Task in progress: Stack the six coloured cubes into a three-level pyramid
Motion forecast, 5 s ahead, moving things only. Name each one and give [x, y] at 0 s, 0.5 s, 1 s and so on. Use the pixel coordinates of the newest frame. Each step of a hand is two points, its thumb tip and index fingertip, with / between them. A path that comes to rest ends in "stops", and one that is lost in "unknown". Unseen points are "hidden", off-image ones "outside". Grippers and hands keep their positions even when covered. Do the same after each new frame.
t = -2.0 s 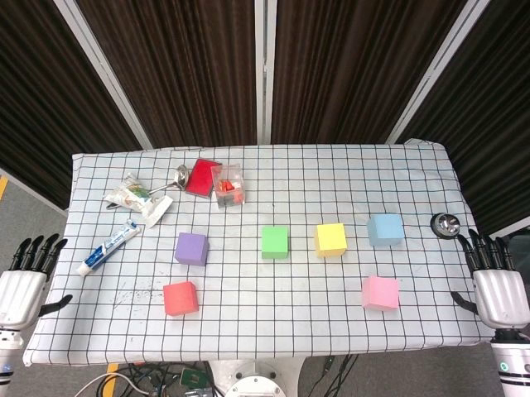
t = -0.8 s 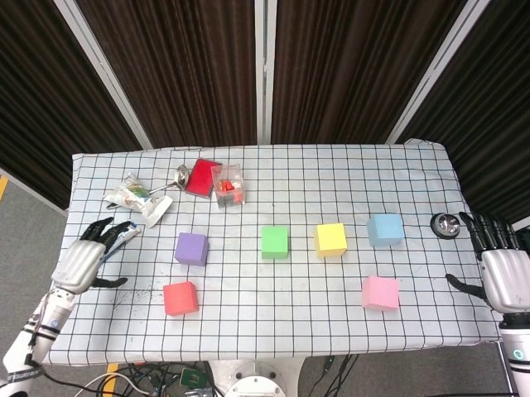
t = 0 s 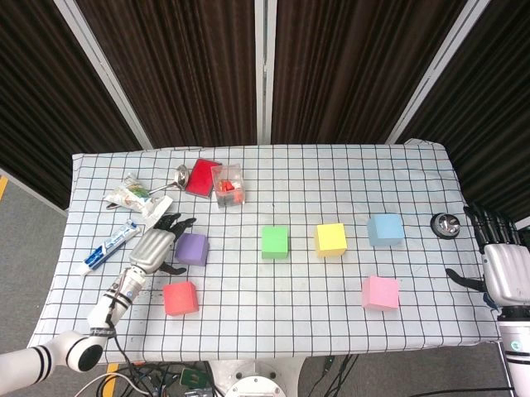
purple cube: [191, 249] [192, 250] [205, 249] [225, 248] [239, 245] [243, 244] stops
left robot hand: [185, 270]/[195, 219] [191, 265]/[195, 233] [206, 263]/[206, 232] [228, 262]/[226, 231] [242, 259]/[240, 229] [247, 257]/[245, 228] [249, 256]/[247, 227] [250, 256]/[247, 227] [250, 255]/[248, 226] [251, 255]/[249, 226] [250, 258]/[252, 223]
right robot hand: [446, 270]/[465, 208] [459, 267]/[482, 208] [459, 267]/[481, 208] [459, 268]/[482, 209] [462, 267]/[485, 209] [462, 267]/[484, 209] [459, 267]/[481, 209] [457, 267]/[480, 211] stops

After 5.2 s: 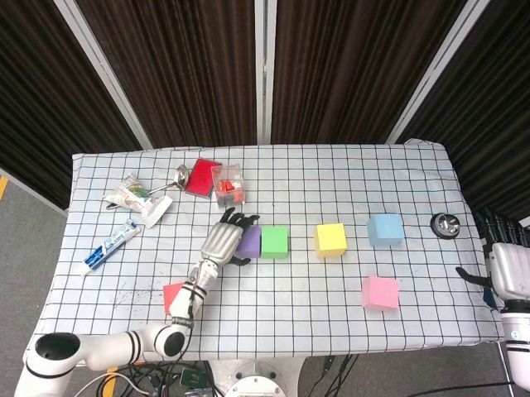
yellow cube: [330, 240] [330, 240] [330, 240] [330, 240] [325, 240] [315, 241] [306, 241] [302, 242] stops
left robot hand: [250, 260]/[253, 222] [195, 254]/[199, 206] [117, 267]/[110, 216] [104, 288]/[95, 237] [100, 297]/[92, 245] stops
right robot hand: [456, 268]/[475, 212] [418, 262]/[412, 204] [363, 258]/[340, 208] [342, 257]/[330, 216] [332, 252]/[329, 222] [322, 254]/[320, 223] [313, 254]/[311, 224] [309, 255]/[307, 224] [307, 256]/[305, 225] stops

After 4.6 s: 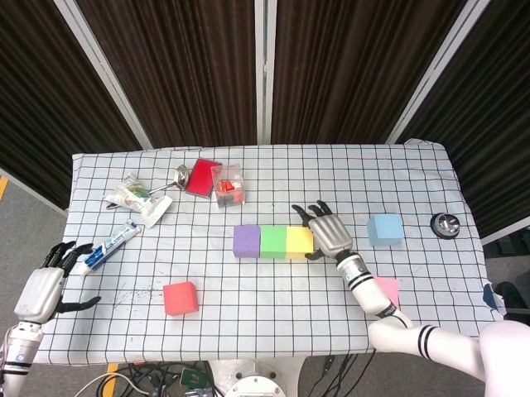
left robot hand: [100, 298]/[92, 246] [100, 299]/[93, 246] [101, 299]/[93, 246] [101, 298]/[94, 246] [102, 298]/[94, 246] [102, 297]/[94, 245] [100, 296]/[92, 245] [99, 296]/[91, 245] [102, 298]/[94, 246] [125, 312]/[124, 265] [160, 322]/[161, 278]
right robot hand: [305, 256]/[303, 226] [304, 256]/[302, 226] [303, 256]/[302, 226] [302, 257]/[298, 223] [302, 260]/[289, 214] [316, 245]/[304, 194] [317, 234]/[309, 185] [309, 231]/[301, 187] [311, 229]/[303, 184] [334, 215]/[332, 164] [358, 205]/[363, 150]

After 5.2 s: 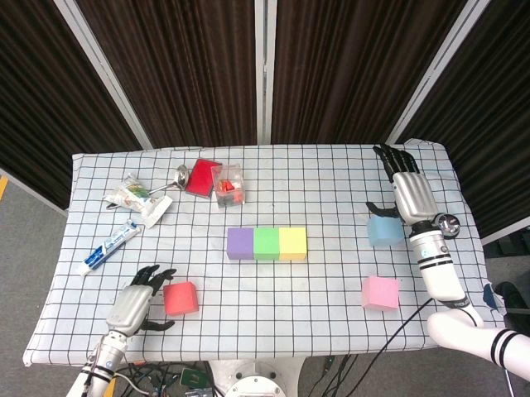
red cube: [181, 299] [181, 299] [182, 297] [173, 271] [201, 250] [223, 239] [230, 236] [233, 236] [236, 236] stops
left robot hand: [174, 323]/[173, 278] [177, 318]/[170, 279] [181, 313]/[174, 281] [171, 287]/[163, 256] [197, 265]/[196, 232] [219, 252]/[221, 221] [227, 248]/[228, 218] [230, 247]/[231, 218] [233, 247]/[234, 218] [232, 245]/[238, 208] [170, 253]/[172, 203]
right robot hand: [366, 203]/[373, 148] [368, 205]/[376, 150] [371, 207]/[379, 153] [378, 207]/[387, 153] [381, 204]/[392, 149] [386, 203]/[399, 148] [388, 206]/[401, 151] [390, 208]/[403, 154] [392, 209]/[404, 155] [393, 209]/[405, 156] [366, 220]/[373, 160]

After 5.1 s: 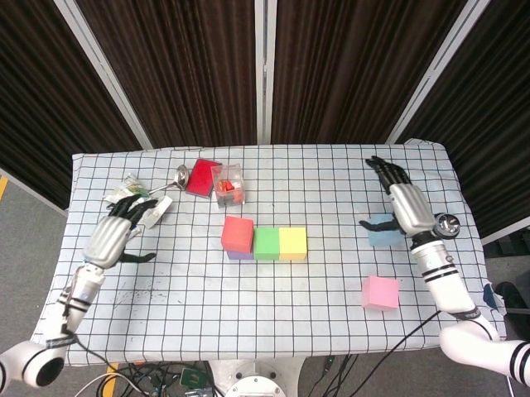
red cube: [238, 235] [238, 235] [237, 235] [237, 235] [236, 235] [239, 232] [249, 233] stops
left robot hand: [156, 255]/[157, 202] [122, 284]/[118, 231] [113, 300]/[109, 247] [112, 304]/[108, 251] [108, 304]/[104, 251] [111, 304]/[107, 251] stops
right robot hand: [359, 222]/[366, 160] [283, 248]/[274, 188] [243, 260]/[234, 205] [240, 255]/[237, 211] [237, 250]/[238, 217] [240, 247]/[242, 214] [251, 247]/[249, 215] [256, 248]/[253, 217] [253, 250]/[249, 219] stops

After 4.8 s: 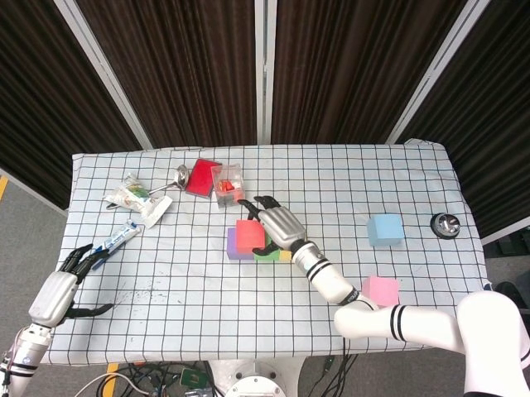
pink cube: [380, 294] [380, 294] [380, 294] [380, 294] [380, 294] [380, 294] [380, 294] [380, 294] [379, 292] [371, 279] [335, 245]
left robot hand: [113, 305]/[108, 251] [113, 305]/[108, 251] [113, 305]/[108, 251] [113, 305]/[109, 251] [113, 304]/[109, 250] [109, 298]/[104, 244] [115, 296]/[110, 243] [120, 301]/[118, 249] stops
right robot hand: [253, 250]/[249, 219] [253, 250]/[249, 218] [253, 250]/[249, 219] [253, 250]/[249, 219] [253, 250]/[244, 211] [283, 250]/[269, 194] [372, 294]/[368, 235] [395, 314]/[399, 260] [386, 308]/[391, 268] [374, 294]/[379, 262] [341, 259]/[339, 226]

